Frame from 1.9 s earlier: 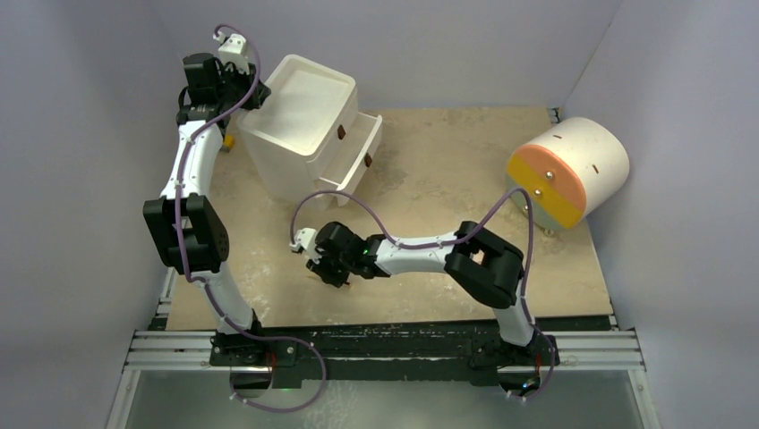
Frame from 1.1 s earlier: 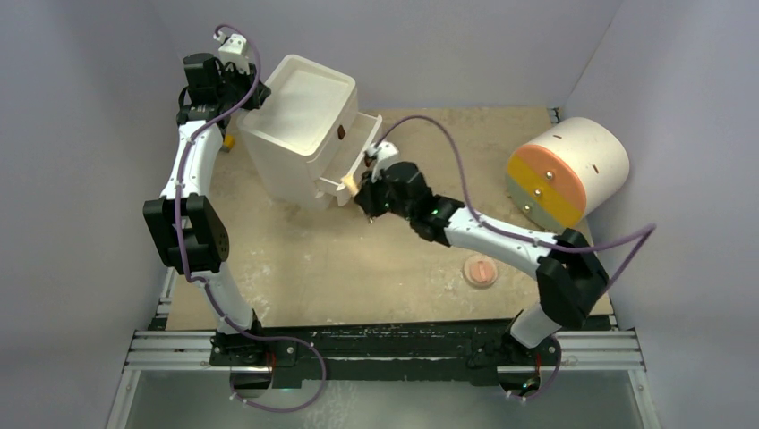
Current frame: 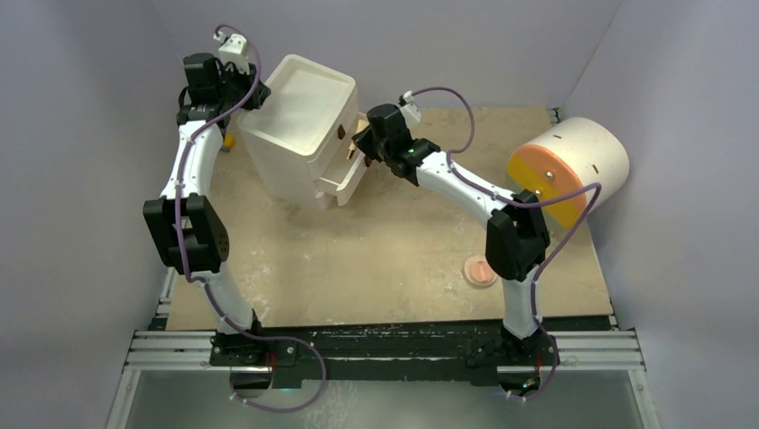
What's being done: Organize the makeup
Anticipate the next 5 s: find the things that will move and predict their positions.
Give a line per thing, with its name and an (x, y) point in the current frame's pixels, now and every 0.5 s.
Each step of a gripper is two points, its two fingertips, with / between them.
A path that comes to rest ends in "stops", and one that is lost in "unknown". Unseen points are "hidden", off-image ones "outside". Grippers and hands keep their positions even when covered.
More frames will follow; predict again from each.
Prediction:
white middle drawer: (340, 154) (340, 154) (340, 154) (340, 154) (313, 146) stops
beige makeup tube: (355, 142) (343, 160) (340, 158) (343, 158) hidden hidden hidden hidden hidden hidden hidden
robot's right gripper: (356, 140)/(358, 141) (343, 136)/(358, 149) (387, 123)/(406, 135) (392, 161)/(409, 169) (348, 143)/(365, 149) (359, 178)/(380, 175) (346, 174)/(359, 163) (345, 165)/(355, 157) (343, 165)/(347, 162) (343, 164)/(343, 164) (350, 165)/(350, 165)

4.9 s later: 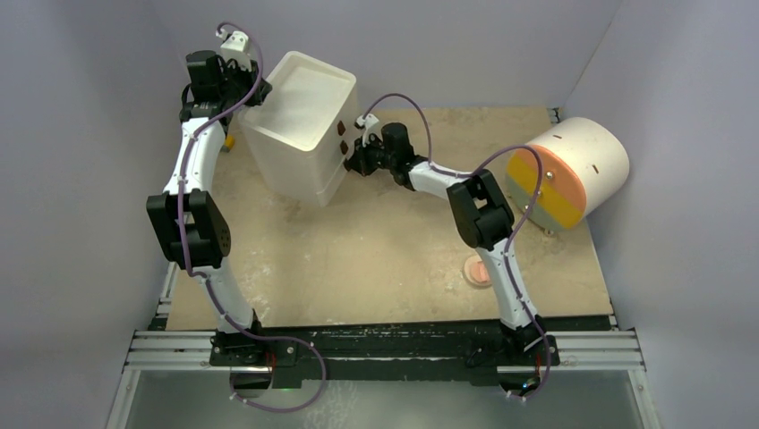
white bottom drawer: (319, 162) (344, 166) (359, 168) stops
small peach makeup puff: (480, 271) (480, 271) (480, 271) (480, 271) (480, 271) (480, 271) (480, 271) (480, 271) (481, 256) (426, 193) (381, 144)
robot's right gripper: (347, 165)/(347, 165) (375, 169)/(375, 169) (395, 172)/(395, 172) (407, 177)/(431, 172) (449, 200)/(469, 201) (473, 243)/(491, 246) (476, 260)/(488, 263) (475, 266)/(482, 268) (481, 255)/(481, 255) (427, 187)/(427, 187) (378, 135)/(378, 135)

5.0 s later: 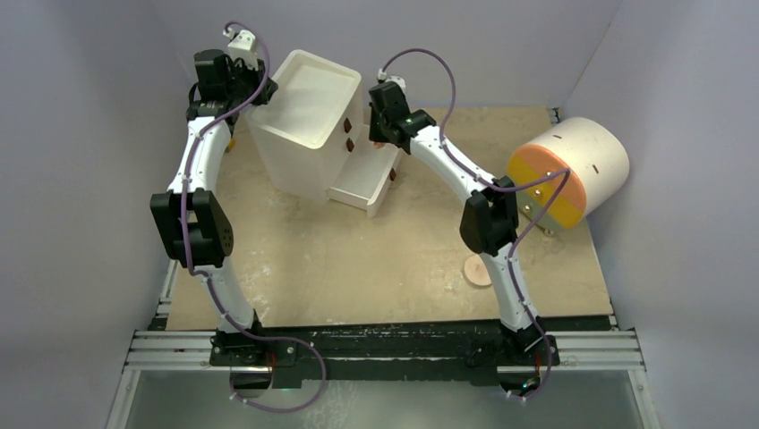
large beige powder puff: (480, 271) (480, 271) (480, 271) (480, 271) (480, 271) (467, 252) (425, 201) (376, 160) (358, 179) (352, 181) (352, 181)
robot's right gripper: (376, 134)/(377, 134) (373, 145)/(384, 145) (399, 151)/(415, 151) (454, 241)/(472, 243) (460, 263)/(474, 265) (467, 265)/(467, 265) (415, 174)/(415, 174) (363, 153)/(363, 153) (351, 173)/(358, 173) (363, 164)/(375, 162) (405, 151)/(418, 151)

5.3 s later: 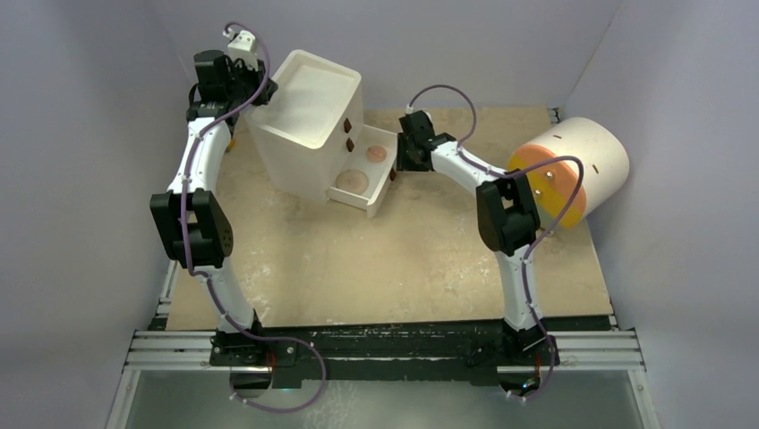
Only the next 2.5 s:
white bottom drawer: (362, 168) (354, 164) (334, 161) (320, 159) stops
robot's left gripper: (275, 89)/(278, 90) (275, 89)/(278, 90) (274, 88)/(277, 89) (272, 88)/(275, 89) (263, 93)/(279, 95) (255, 91)/(283, 93)
robot's right gripper: (402, 167)/(414, 168) (386, 159)/(398, 159) (350, 164)/(362, 165) (346, 176)/(359, 178) (376, 166)/(398, 166) (392, 154)/(419, 150)

